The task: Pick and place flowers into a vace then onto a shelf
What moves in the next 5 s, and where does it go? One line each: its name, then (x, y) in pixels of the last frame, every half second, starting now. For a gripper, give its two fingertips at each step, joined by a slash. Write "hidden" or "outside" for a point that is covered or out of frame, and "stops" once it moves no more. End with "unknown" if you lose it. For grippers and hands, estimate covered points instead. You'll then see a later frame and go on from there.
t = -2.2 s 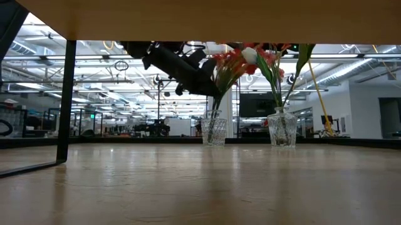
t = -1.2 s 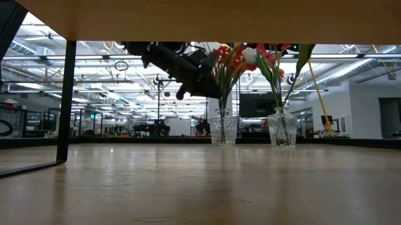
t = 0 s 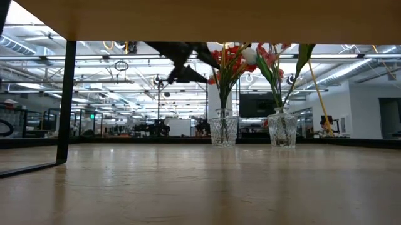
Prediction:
diamond-patterned glass vase: (223, 129) (223, 129) (223, 129) (223, 129) (223, 129) (223, 129) (223, 129) (223, 129) (221, 129) (215, 129) (209, 129)
red flower bouquet: (227, 74) (227, 74) (227, 74) (227, 74) (227, 74) (227, 74) (226, 74) (225, 74) (221, 75) stops
left gripper: (207, 82)/(220, 68) (190, 69)/(202, 58) (193, 67)/(203, 54) (191, 69)/(201, 56) (188, 72)/(196, 59) (181, 80)/(185, 67) (176, 83)/(180, 72) (173, 86)/(175, 77) (167, 92)/(169, 87) (161, 99)/(164, 97) (154, 101)/(156, 99)
right gripper: outside outside outside outside outside (209, 58)/(222, 73) (212, 77)/(221, 88) (216, 85)/(225, 94) (219, 102)/(230, 107) (220, 109)/(231, 112) (218, 108)/(228, 111)

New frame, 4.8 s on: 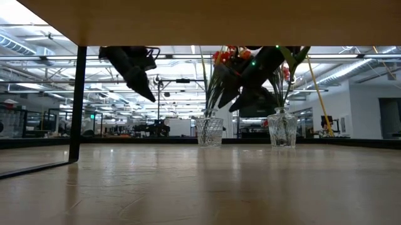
left gripper: (154, 102)/(155, 100) (154, 100)/(156, 98) (155, 101)/(156, 99) (154, 113)/(156, 111) (154, 124)/(156, 122) (153, 126)/(155, 124) (153, 125)/(155, 124) (154, 125)/(156, 124) (154, 125)/(156, 124) (156, 124)/(158, 123) (158, 121)/(160, 119)
right gripper: (219, 108)/(229, 112) (217, 107)/(225, 110) (215, 106)/(222, 109) (212, 105)/(219, 108) (212, 105)/(214, 106) (210, 106)/(212, 108) (208, 109)/(210, 111) (208, 109)/(210, 111) stops

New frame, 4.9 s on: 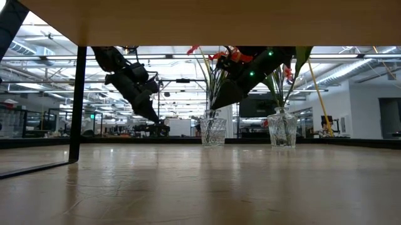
pink flower and tulip bouquet: (280, 76) (280, 76) (280, 76) (280, 76) (280, 76) (282, 76) (285, 76) (290, 75) stops
left gripper: (157, 123)/(159, 121) (161, 110)/(162, 108) (163, 100)/(164, 98) (164, 95)/(166, 93) (168, 92)/(170, 90) (170, 94)/(171, 92) (170, 95)/(172, 92) (169, 95)/(171, 92) (170, 95)/(171, 93) (172, 96)/(173, 94) (173, 97)/(174, 95)
right gripper: (211, 108)/(212, 109) (208, 102)/(209, 105) (205, 96)/(207, 98) (201, 88)/(205, 92) (202, 88)/(208, 97) (213, 99)/(220, 107) (221, 105)/(227, 114) (220, 103)/(226, 112) (215, 103)/(222, 111) (215, 105)/(221, 112) (214, 108)/(220, 114)

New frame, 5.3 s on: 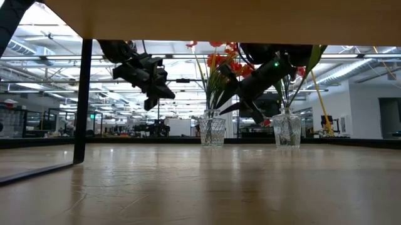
diamond-patterned glass vase: (212, 129) (208, 129) (200, 124) (199, 108) (203, 85) (207, 63) (211, 44) (210, 37) hidden hidden hidden
red flower bouquet: (217, 73) (212, 74) (205, 70) (208, 56) (211, 35) (215, 15) (218, 3) hidden hidden hidden hidden
left gripper: (174, 98)/(175, 96) (175, 98)/(176, 95) (172, 101)/(174, 98) (167, 105)/(169, 102) (164, 107)/(165, 104) (162, 104)/(163, 101) (161, 72)/(162, 69) (159, 43)/(159, 40) outside outside outside
right gripper: (214, 109)/(219, 114) (210, 110)/(213, 115) (205, 104)/(205, 108) (205, 87)/(205, 91) (209, 65)/(209, 70) (212, 48)/(212, 52) outside outside outside outside outside

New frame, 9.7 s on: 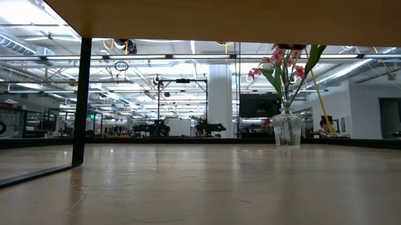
pink flower and tulip bouquet: (286, 73) (288, 74) (287, 75) (286, 75) (285, 75) (292, 76) (339, 107) (364, 129) stops
left gripper: outside outside outside (151, 48)/(152, 46) (154, 57)/(156, 55) (157, 65)/(158, 63) (158, 70)/(160, 68) (159, 70)/(161, 68) (163, 63)/(165, 61) (164, 77)/(166, 75) (164, 92)/(166, 90)
right gripper: outside outside outside outside outside (291, 83)/(294, 90) (284, 71)/(287, 76) outside outside outside (308, 70)/(315, 76)

